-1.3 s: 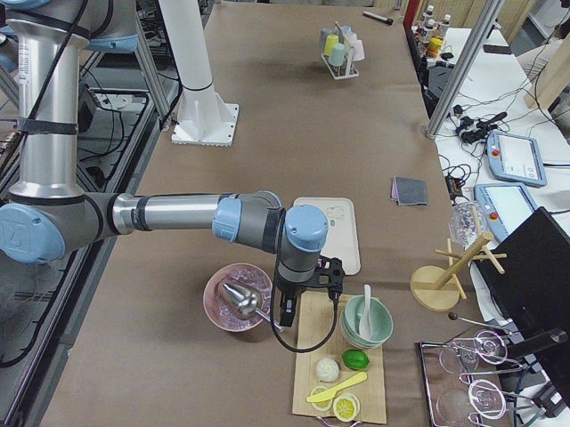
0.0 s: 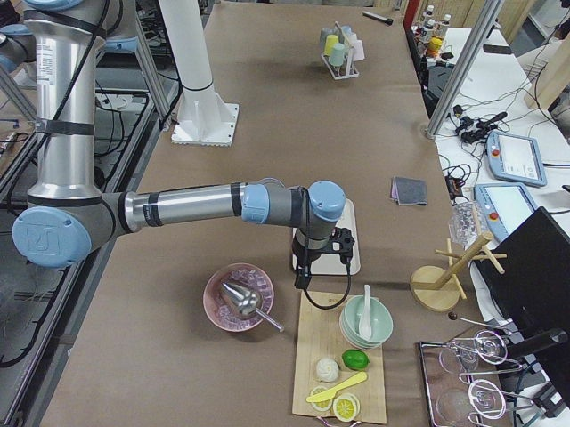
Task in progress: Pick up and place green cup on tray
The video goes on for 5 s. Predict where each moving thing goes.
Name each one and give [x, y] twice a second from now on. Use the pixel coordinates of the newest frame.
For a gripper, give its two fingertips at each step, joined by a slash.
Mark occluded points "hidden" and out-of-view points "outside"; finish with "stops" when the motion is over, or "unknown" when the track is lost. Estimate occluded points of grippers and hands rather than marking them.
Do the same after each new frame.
robot's left gripper: outside/[325, 5] outside/[325, 5] outside/[328, 1] outside/[334, 0] [325, 9]/[325, 18] [315, 24]/[304, 37] [319, 35]/[304, 47] [329, 40]/[314, 45] [330, 52]/[318, 51] [331, 58]/[320, 55] [331, 64]/[321, 58]
robot's right gripper: [298, 257]/[298, 287] [304, 261]/[304, 287] [308, 262]/[307, 286] [318, 265]/[317, 287] [323, 263]/[323, 280] [322, 270]/[322, 285] [323, 272]/[323, 284] [323, 273]/[323, 282] [323, 273]/[323, 280] [323, 274]/[323, 276] [323, 265]/[323, 267]

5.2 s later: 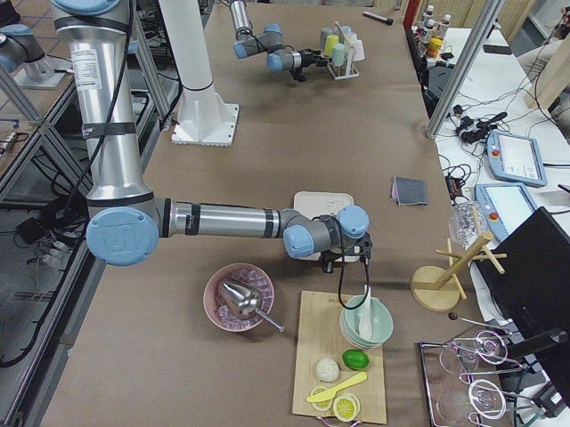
cream rectangular tray: [325, 226] [324, 203] [323, 180] [322, 157] [318, 143] [310, 129] [295, 118] stops
pale green cup: [338, 54] [338, 54] [338, 54] [338, 54] [338, 54] [338, 53] [338, 52] [338, 52] [339, 50] [341, 46] [341, 40]
robot's left gripper: [332, 65]/[322, 58] [335, 66]/[326, 58] [338, 66]/[329, 58] [341, 64]/[331, 57] [342, 64]/[332, 56] [343, 63]/[334, 54] [344, 63]/[335, 54] [345, 66]/[335, 57] [347, 63]/[338, 55] [348, 58]/[342, 52] [350, 50]/[343, 44]
robot's right gripper: [322, 262]/[322, 263] [321, 253]/[321, 254] [321, 227]/[321, 228] [319, 191]/[319, 192] [313, 165]/[313, 166] [296, 149]/[296, 150] [289, 142]/[289, 143] [292, 138]/[292, 139] [297, 134]/[296, 142] [313, 132]/[312, 151] [325, 157]/[331, 178]

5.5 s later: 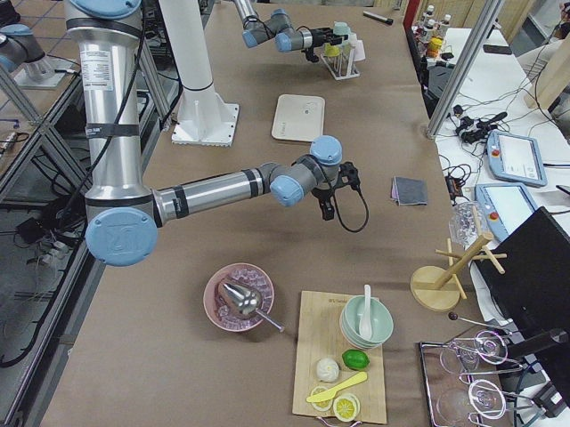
pale green cup: [340, 32] [339, 26] [332, 42] [324, 61] [316, 81] [310, 93] [307, 101] [306, 106] stops
robot's left gripper: [348, 43]/[342, 37] [346, 33]/[340, 33] [341, 41]/[336, 49] [336, 64]/[328, 76] [325, 92]/[314, 101] [317, 105]/[306, 110] [314, 112]/[303, 116] [315, 117]/[304, 121] stops
robot's right gripper: [318, 192]/[326, 214] [321, 222]/[325, 247] [313, 246]/[309, 273] [311, 256]/[304, 284] [308, 260]/[300, 288] stops

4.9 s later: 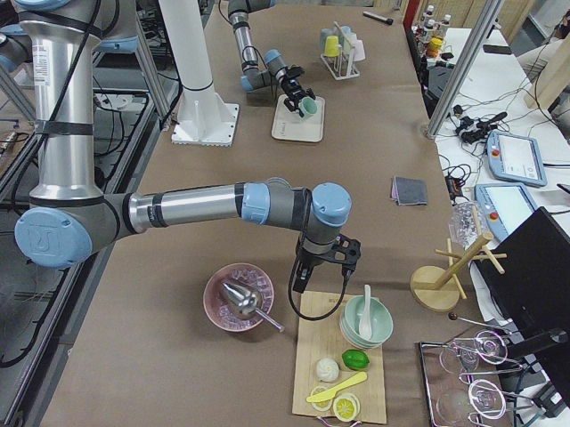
robot's left gripper: [317, 115]/[305, 121] [318, 112]/[303, 120] [318, 105]/[303, 113] [323, 90]/[307, 98] [350, 66]/[336, 79] [380, 27]/[371, 42] outside/[371, 11] outside/[350, 2] outside/[331, 5] outside/[324, 4] outside/[322, 3]

